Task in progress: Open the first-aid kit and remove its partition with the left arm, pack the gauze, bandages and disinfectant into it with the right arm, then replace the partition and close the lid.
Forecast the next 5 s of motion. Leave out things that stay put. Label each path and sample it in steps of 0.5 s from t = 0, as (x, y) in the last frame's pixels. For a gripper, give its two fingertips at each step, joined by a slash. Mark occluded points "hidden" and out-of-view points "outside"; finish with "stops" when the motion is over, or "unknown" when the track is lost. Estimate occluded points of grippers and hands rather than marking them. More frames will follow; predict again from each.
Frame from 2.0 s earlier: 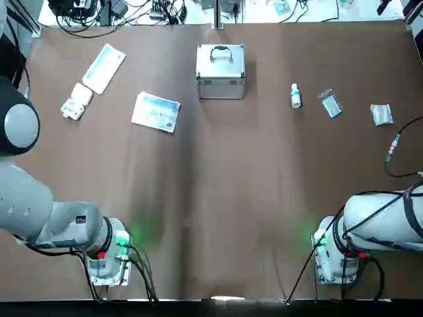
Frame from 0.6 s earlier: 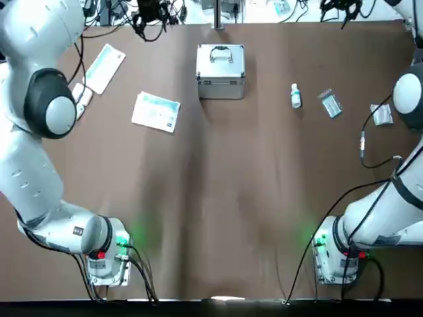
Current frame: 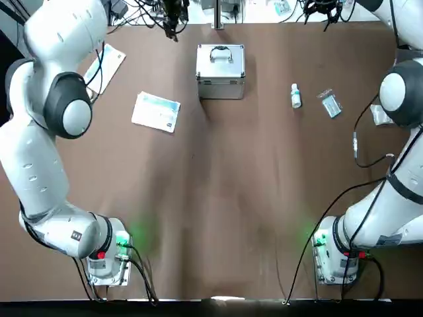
left gripper: (177, 42)/(174, 38) (194, 51)/(192, 45) (211, 59)/(210, 51) (215, 61)/(213, 53) (218, 63)/(217, 55) (219, 65)/(218, 56) (218, 66)/(218, 58) stops
right gripper: (305, 24)/(325, 32) (285, 27)/(300, 40) (266, 30)/(275, 49) (256, 36)/(264, 55) (247, 43)/(252, 62) (242, 49)/(246, 69) (241, 55)/(243, 75) stops

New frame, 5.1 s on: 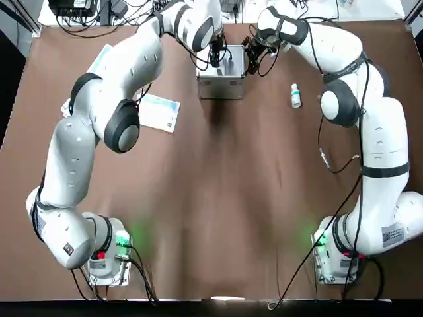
left gripper: (216, 68)/(217, 60) (217, 72)/(218, 65) (217, 68)/(218, 63) (217, 64)/(218, 60) (217, 59)/(217, 57) (218, 59)/(218, 56) (218, 59)/(218, 56) (218, 60)/(218, 57) (218, 64)/(218, 61) (219, 67)/(219, 64) (219, 70)/(219, 68)

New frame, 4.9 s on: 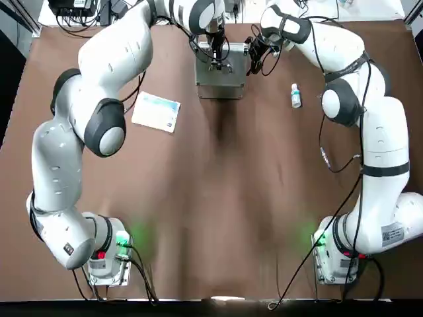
left gripper: (219, 69)/(219, 67) (219, 73)/(219, 70) (219, 76)/(219, 73) (227, 88)/(227, 82) (225, 90)/(225, 80) (215, 73)/(217, 62) (196, 53)/(215, 39) (198, 47)/(220, 42) (201, 44)/(221, 40) (202, 48)/(222, 46) (203, 52)/(222, 51)
right gripper: (245, 56)/(247, 75) (244, 56)/(246, 76) (243, 57)/(246, 76) (242, 57)/(245, 77) (242, 57)/(245, 77) (242, 57)/(245, 77) (243, 52)/(249, 71) (251, 48)/(260, 66) (263, 49)/(278, 62) (282, 53)/(298, 62) (300, 58)/(319, 61)

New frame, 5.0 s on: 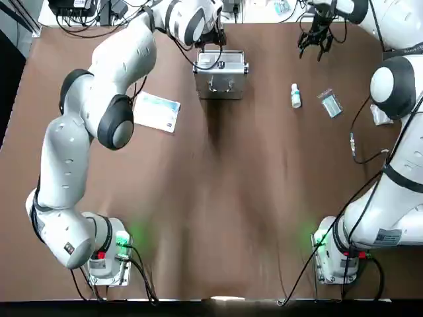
left gripper: (203, 52)/(222, 51) (205, 57)/(224, 55) (205, 59)/(224, 58) (205, 61)/(223, 60) (207, 64)/(223, 64) (210, 67)/(223, 68) (213, 68)/(223, 70) (216, 69)/(223, 71) stops
right gripper: (300, 58)/(319, 61) (294, 80)/(311, 83) (291, 92)/(308, 93) (291, 97)/(305, 97) (291, 101)/(303, 102) stops

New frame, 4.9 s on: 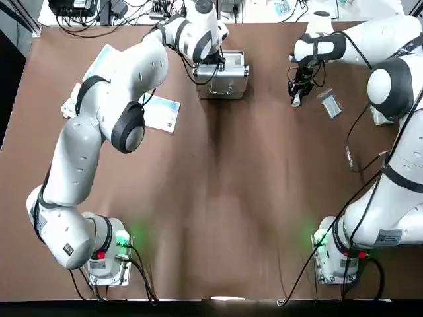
white partition tray: (221, 65) (221, 65) (221, 59) (214, 41) (198, 22) (180, 17) (170, 42) (166, 53) (166, 56) stops
small white disinfectant bottle: (298, 95) (298, 92) (299, 91) (299, 89) (297, 82) (293, 69) (280, 57) (266, 54) (251, 57) (236, 61) hidden
left gripper: (219, 70)/(223, 71) (219, 70)/(223, 71) (216, 64)/(220, 65) (207, 47)/(211, 47) (191, 29)/(194, 29) (173, 25)/(176, 25) (163, 45)/(166, 45) (158, 53)/(163, 54) (157, 54)/(165, 55) (155, 55)/(166, 56) (147, 42)/(165, 43)
right gripper: (292, 103)/(302, 103) (292, 100)/(302, 100) (293, 99)/(303, 99) (292, 97)/(302, 97) (291, 89)/(301, 89) (286, 76)/(296, 77) (273, 62)/(283, 64) (259, 57)/(268, 60) (243, 60)/(252, 63) (228, 62)/(236, 66) (223, 58)/(233, 67)

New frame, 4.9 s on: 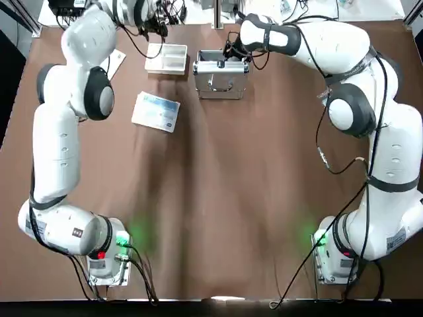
clear bag of blue bandages: (330, 104) (330, 104) (330, 104) (330, 104) (330, 104) (330, 104) (331, 104) (331, 105) (331, 105) (332, 103) (324, 96)
right gripper: (223, 59)/(231, 67) (225, 54)/(238, 66) (241, 43)/(257, 56) (272, 48)/(288, 55) (301, 69)/(315, 70) (325, 88)/(338, 84) (326, 99)/(338, 94) (326, 101)/(335, 96) (325, 102)/(330, 98) (325, 100)/(328, 98) (318, 92)/(321, 91)

